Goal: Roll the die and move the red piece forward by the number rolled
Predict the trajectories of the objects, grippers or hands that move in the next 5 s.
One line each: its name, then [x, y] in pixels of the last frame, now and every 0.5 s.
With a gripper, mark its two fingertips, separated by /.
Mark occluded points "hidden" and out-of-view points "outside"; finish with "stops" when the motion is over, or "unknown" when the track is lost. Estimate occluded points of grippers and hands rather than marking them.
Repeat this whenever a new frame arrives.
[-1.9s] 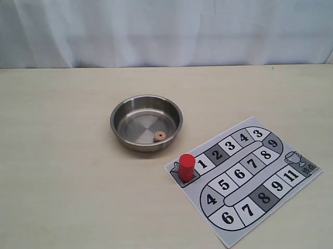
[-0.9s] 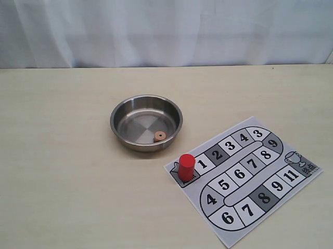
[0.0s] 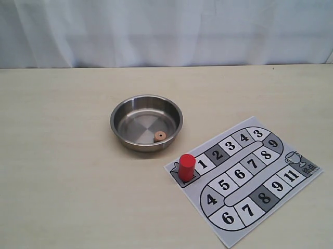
wooden die: [160, 137] [160, 137] [160, 137] [160, 137] [160, 137] [160, 137] [161, 138] [162, 139] [161, 132] [159, 125] [164, 106]
robot's right gripper: outside [295, 64]/[307, 58] [198, 85]/[216, 76] [159, 99]/[175, 92] [150, 123]/[166, 117] [139, 130]/[157, 121] [149, 140]/[167, 130] [153, 142]/[167, 134] [154, 140]/[166, 134] [146, 121]/[159, 115] [150, 101]/[163, 96]

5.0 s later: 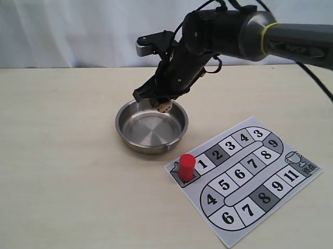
wooden die: [164, 106] [253, 117] [241, 123] [230, 130] [207, 130] [197, 122] stops
robot's right gripper: [150, 101]/[163, 96] [238, 110]/[253, 107] [313, 125]/[329, 123] [309, 125]/[325, 126] [260, 112]/[288, 120] [265, 118]/[294, 124] [225, 115]/[232, 113] [213, 108]/[221, 107] [212, 127]/[213, 127] [205, 125]/[207, 124] [205, 126]/[206, 126]

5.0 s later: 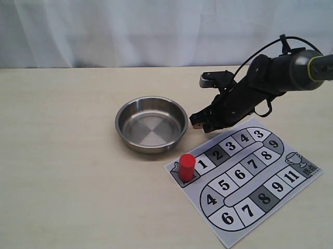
red cylindrical game piece: [186, 168] [186, 168] [186, 168] [186, 168] [191, 161] [201, 152] [200, 155] [199, 136] [205, 139] [211, 142] [214, 143]
robot's right gripper: [205, 126]/[206, 126] [214, 132]/[216, 131] [176, 155]/[197, 137] [174, 171]/[193, 152] [178, 168]/[189, 157] [191, 153]/[202, 141] [190, 157]/[202, 146] [191, 137]/[203, 127] [207, 128]/[221, 120] [207, 144]/[220, 137] [203, 153]/[222, 144]

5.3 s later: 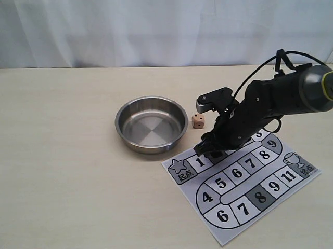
robot's right gripper: [203, 151]/[223, 142] [203, 123]/[224, 114] [217, 105]/[220, 103] [268, 103]/[270, 103] [293, 111]/[295, 110] outside outside stops

